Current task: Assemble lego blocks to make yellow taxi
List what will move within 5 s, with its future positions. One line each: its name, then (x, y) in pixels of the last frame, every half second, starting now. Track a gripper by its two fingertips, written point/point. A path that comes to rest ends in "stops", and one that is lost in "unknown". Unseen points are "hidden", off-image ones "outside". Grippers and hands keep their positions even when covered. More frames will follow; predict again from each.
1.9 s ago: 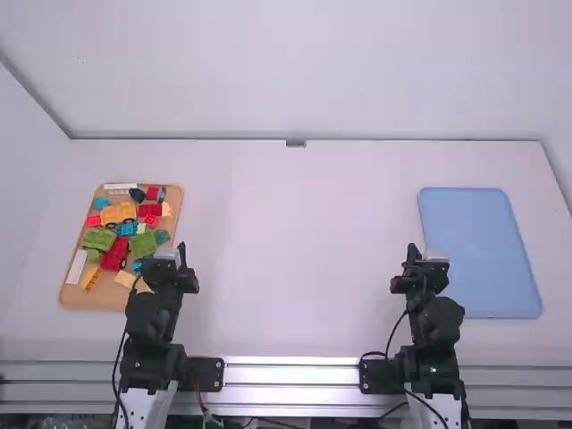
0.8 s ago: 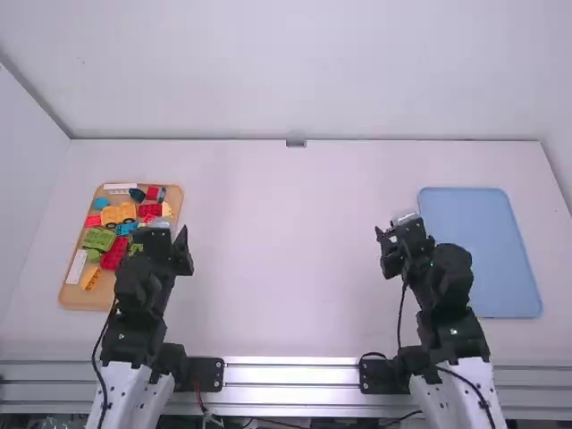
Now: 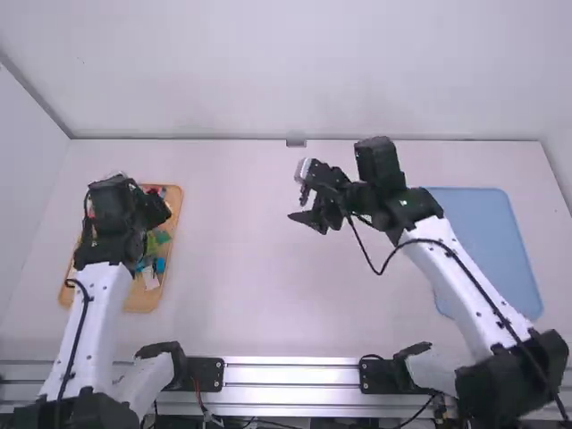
robot's left gripper: (129, 215)/(158, 199) (120, 210)/(150, 185) (107, 199)/(137, 172) (107, 208)/(133, 184) (120, 221)/(132, 194) (124, 223)/(126, 198) (126, 224)/(124, 200) (124, 217)/(122, 193) (127, 225)/(125, 200) (131, 229)/(126, 205) (129, 227)/(127, 209)
robot's right gripper: (290, 215)/(299, 182) (267, 206)/(272, 170) (262, 210)/(266, 173) (263, 208)/(268, 172) stops

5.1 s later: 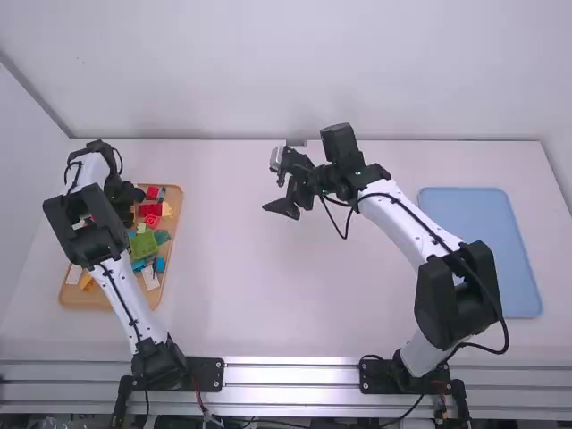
yellow wheeled car base: (121, 213) (121, 215) (120, 218) (120, 220) (120, 220) (120, 220) (120, 220) (120, 220) (120, 219) (131, 216) (186, 203)
robot's left gripper: (128, 226)/(128, 208) (126, 225)/(128, 209) (113, 229)/(124, 211) (103, 215)/(120, 185) (114, 227)/(131, 198) (112, 225)/(129, 197) (116, 228)/(131, 201) (120, 235)/(131, 209) (121, 233)/(129, 216) (112, 228)/(123, 211) (140, 216)/(159, 207)
robot's right gripper: (264, 206)/(271, 170) (265, 208)/(271, 172) (266, 206)/(273, 171) (267, 208)/(274, 173) (266, 208)/(274, 174) (266, 208)/(274, 174) (267, 210)/(274, 175) (267, 210)/(274, 175) (267, 210)/(274, 175) (268, 213)/(275, 179) (282, 204)/(290, 171)

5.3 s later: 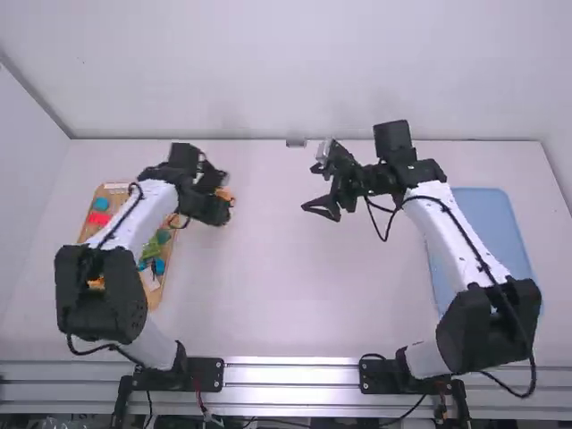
yellow wheeled car base: (219, 196) (292, 249) (296, 261) stops
light yellow brick: hidden (125, 279) (125, 279) (125, 279) (125, 279) (125, 279) (125, 279) (133, 272) (151, 255) (169, 237) (224, 237)
robot's left gripper: (209, 211)/(227, 218) (290, 249)/(292, 269) (285, 252)/(284, 272) (284, 238)/(286, 271) (196, 182)/(229, 197) (104, 241)/(132, 213) (108, 290)/(128, 255) (118, 286)/(130, 266) (124, 286)/(129, 277) (117, 260)/(124, 251) (223, 225)/(232, 229)
robot's right gripper: (303, 207)/(311, 172) (336, 217)/(346, 179) (339, 215)/(351, 178) (329, 216)/(341, 179) (309, 208)/(319, 168) (274, 206)/(285, 171) (275, 206)/(287, 171) (275, 207)/(288, 172) (275, 207)/(288, 172) (278, 206)/(292, 172) (298, 203)/(312, 173)

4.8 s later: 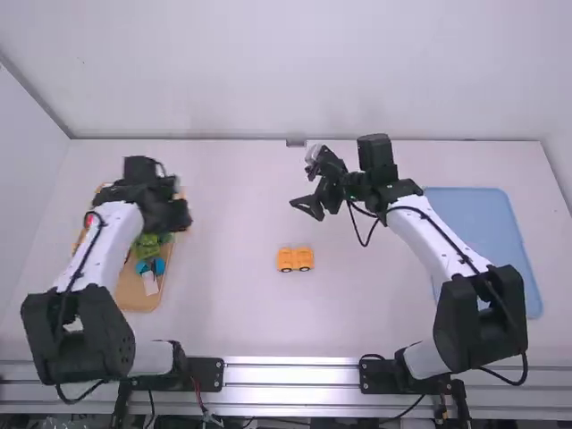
light yellow brick: (181, 227) (240, 247) (254, 258) stops
robot's left gripper: (179, 224)/(189, 222) (249, 251)/(252, 259) (254, 256)/(254, 266) (255, 257)/(255, 268) (254, 247)/(255, 280) (253, 232)/(255, 267) (233, 218)/(238, 255) (235, 211)/(240, 248) (234, 210)/(242, 247) (241, 221)/(248, 257) (251, 237)/(254, 270)
robot's right gripper: (291, 202)/(306, 170) (306, 217)/(317, 184) (307, 222)/(316, 185) (305, 223)/(313, 186) (305, 223)/(313, 185) (305, 223)/(313, 185) (305, 223)/(313, 185) (305, 223)/(313, 185) (305, 223)/(313, 185) (305, 223)/(312, 185) (300, 225)/(308, 187)

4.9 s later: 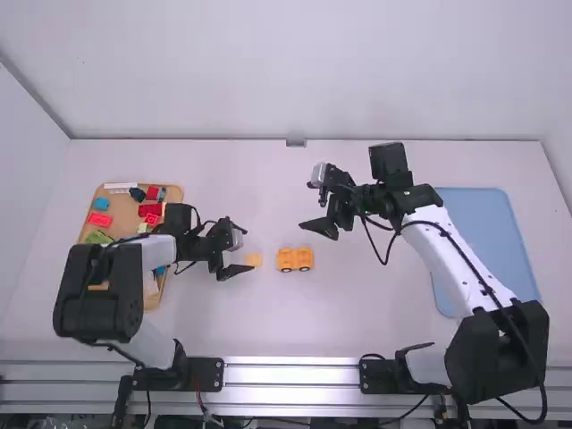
light yellow brick: (253, 260) (253, 259) (253, 256) (252, 251) (265, 249) (277, 251) (282, 253) stops
robot's left gripper: (247, 232)/(252, 266) (255, 248)/(255, 271) (255, 255)/(255, 266) (253, 256)/(254, 264) (268, 248)/(269, 258) (282, 253)/(282, 262) (284, 248)/(285, 257) stops
robot's right gripper: (301, 225)/(308, 186) (305, 237)/(315, 202) (307, 237)/(317, 203) (307, 239)/(317, 204) (306, 263)/(311, 229) (303, 277)/(303, 244) (298, 271)/(296, 243) (298, 266)/(298, 247) stops

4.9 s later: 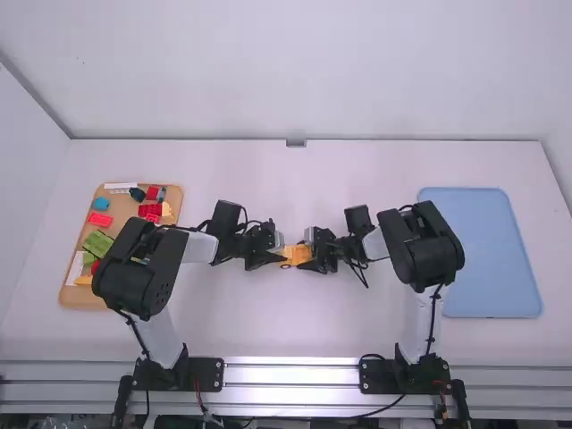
robot's left gripper: (284, 248)/(285, 258) (284, 250)/(285, 259) (284, 247)/(285, 260) (284, 244)/(285, 249) (278, 254)/(278, 254) (281, 252)/(281, 252) (293, 246)/(293, 246) (295, 254)/(295, 254) (291, 250)/(291, 250) stops

